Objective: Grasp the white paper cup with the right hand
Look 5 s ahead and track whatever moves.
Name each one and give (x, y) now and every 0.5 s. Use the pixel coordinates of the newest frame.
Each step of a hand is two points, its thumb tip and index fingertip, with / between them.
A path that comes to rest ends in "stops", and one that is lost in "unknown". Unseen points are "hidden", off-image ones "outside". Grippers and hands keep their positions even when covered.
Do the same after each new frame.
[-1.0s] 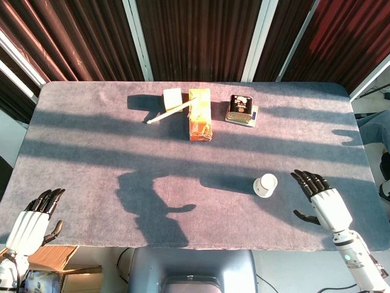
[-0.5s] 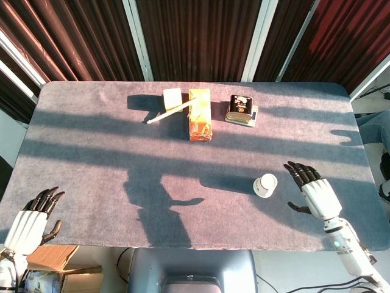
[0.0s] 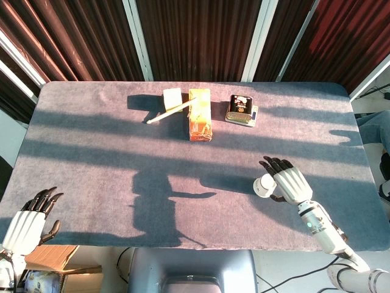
white paper cup: (265, 186) (265, 186) (263, 188) (250, 192) (242, 196) (245, 192) (245, 192) (246, 193) (241, 197) (239, 203) (243, 203)
right robot hand: (271, 196)/(260, 162) (264, 195)/(253, 169) (260, 194)/(258, 180) (248, 197)/(248, 182) (241, 201)/(238, 183) (245, 202)/(236, 177) (250, 206)/(235, 177) (247, 207)/(234, 184) (238, 208)/(232, 190) (237, 215)/(231, 194) (242, 218)/(232, 194)

